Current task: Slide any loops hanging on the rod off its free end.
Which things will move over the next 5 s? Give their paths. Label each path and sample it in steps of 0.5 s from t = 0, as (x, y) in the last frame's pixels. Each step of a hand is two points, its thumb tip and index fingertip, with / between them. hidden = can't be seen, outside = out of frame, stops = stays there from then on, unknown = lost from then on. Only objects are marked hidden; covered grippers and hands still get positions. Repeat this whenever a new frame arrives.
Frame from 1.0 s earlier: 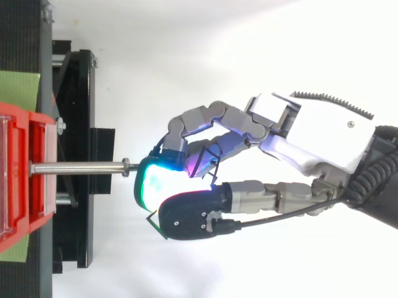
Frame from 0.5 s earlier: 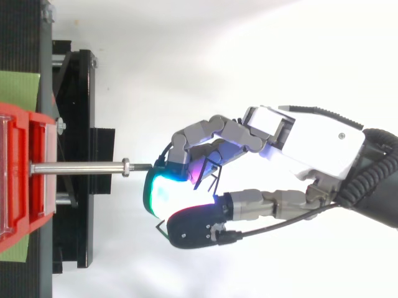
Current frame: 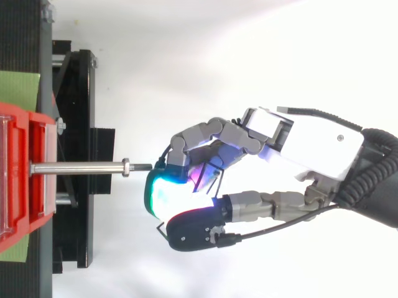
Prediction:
black rectangular loop: (205, 188) (205, 188) (203, 187) (215, 191) (227, 186) stops
five-fingered robot hand: (170, 231)/(161, 217) (169, 232)/(162, 217) (169, 233)/(158, 218) (170, 242)/(156, 219) (170, 245)/(155, 220) (170, 237)/(160, 220) (170, 233)/(164, 219) stops

